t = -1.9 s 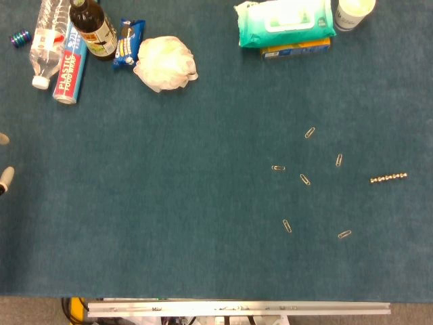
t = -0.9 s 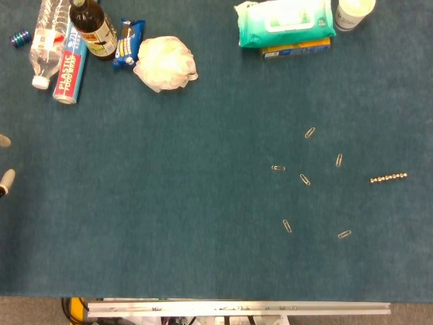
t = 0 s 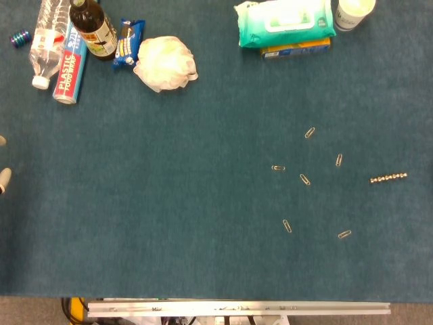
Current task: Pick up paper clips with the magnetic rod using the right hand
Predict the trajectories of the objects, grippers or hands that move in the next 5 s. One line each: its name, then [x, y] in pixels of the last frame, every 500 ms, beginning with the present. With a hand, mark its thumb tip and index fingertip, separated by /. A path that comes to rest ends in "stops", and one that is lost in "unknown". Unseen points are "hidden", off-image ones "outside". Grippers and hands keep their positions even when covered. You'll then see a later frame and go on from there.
right robot hand: outside [426, 167]/[420, 144] [418, 172]/[411, 152] [409, 179]/[401, 162] [408, 181]/[400, 165] [405, 184]/[397, 169] [407, 185]/[399, 168] [406, 186]/[400, 168] [403, 184]/[398, 168] stops

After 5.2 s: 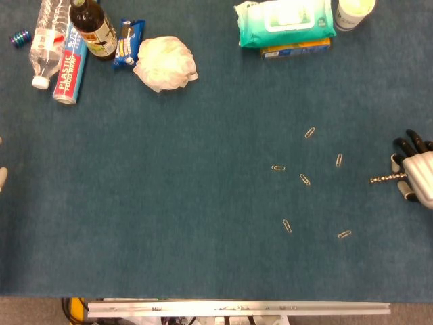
beaded metal magnetic rod: [388, 178] [388, 178] [390, 179] [391, 179] [393, 179] [394, 179] [396, 179] [396, 180] [398, 180] [392, 173] [374, 161]
right robot hand: [401, 183]/[395, 170] [400, 181]/[396, 171] [401, 179]/[397, 172] [401, 179]/[398, 172] [403, 179]/[399, 172] [405, 179]/[401, 173] [407, 179]/[403, 173] [409, 179]/[405, 172] [407, 180]/[403, 173] [398, 176]/[395, 169] [382, 163]/[379, 157]

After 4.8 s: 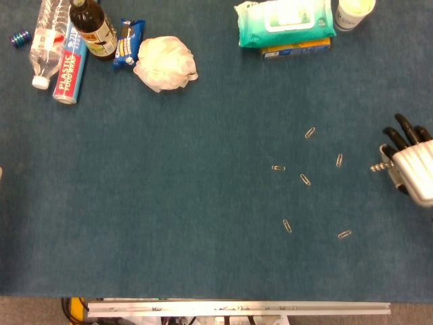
beaded metal magnetic rod: [382, 166] [365, 156] [354, 154] [348, 152] [344, 141] [335, 129] [324, 125] [322, 127] [339, 130] [382, 142] [386, 146]
metal paper clip: [339, 160] [339, 160] [339, 160] [338, 159] [333, 149] [325, 137] [315, 133] [314, 134] [329, 138] [367, 150] [371, 155]
metal paper clip: [310, 133] [310, 133] [310, 133] [310, 133] [310, 133] [310, 133] [310, 133] [312, 133] [326, 137] [363, 148] [368, 152]
right robot hand: [390, 169]/[387, 162] [370, 157]/[368, 151] [360, 155]/[356, 149] [353, 152]/[349, 146] [349, 142]/[345, 136] [339, 129]/[336, 123] [328, 124]/[324, 118] [323, 126]/[320, 120] [342, 130]/[339, 124] [384, 142]/[380, 136] [388, 146]/[384, 140]

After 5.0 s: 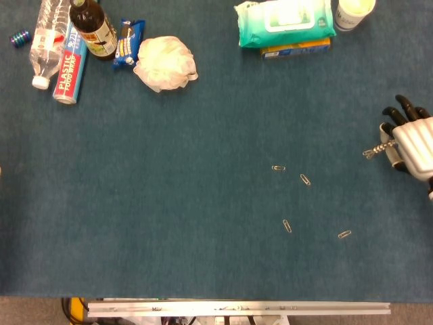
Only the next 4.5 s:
beaded metal magnetic rod: [386, 146] [363, 150] [332, 163] [311, 172] [316, 171] [346, 161] [380, 151] [393, 143] [397, 140] [397, 139]
metal paper clip: [371, 155] [350, 159] [323, 171] [304, 180] [309, 179] [335, 169] [367, 160] [384, 155] [388, 154] [388, 154]
metal paper clip: [368, 152] [347, 157] [320, 169] [301, 178] [305, 177] [331, 167] [364, 158] [383, 157] [387, 155] [388, 155]
metal paper clip: [305, 179] [305, 179] [305, 179] [307, 180] [316, 177] [343, 168] [374, 160] [384, 158] stops
left robot hand: [0, 169]/[0, 140] outside outside outside outside outside outside outside [1, 166]/[0, 137] [11, 162]/[9, 134]
right robot hand: [388, 146]/[384, 140] [366, 151]/[363, 145] [335, 162]/[331, 157] [314, 172]/[310, 166] [319, 171]/[314, 165] [350, 161]/[345, 156] [383, 154]/[378, 144] [397, 155]/[386, 127] [424, 157]/[416, 111] outside

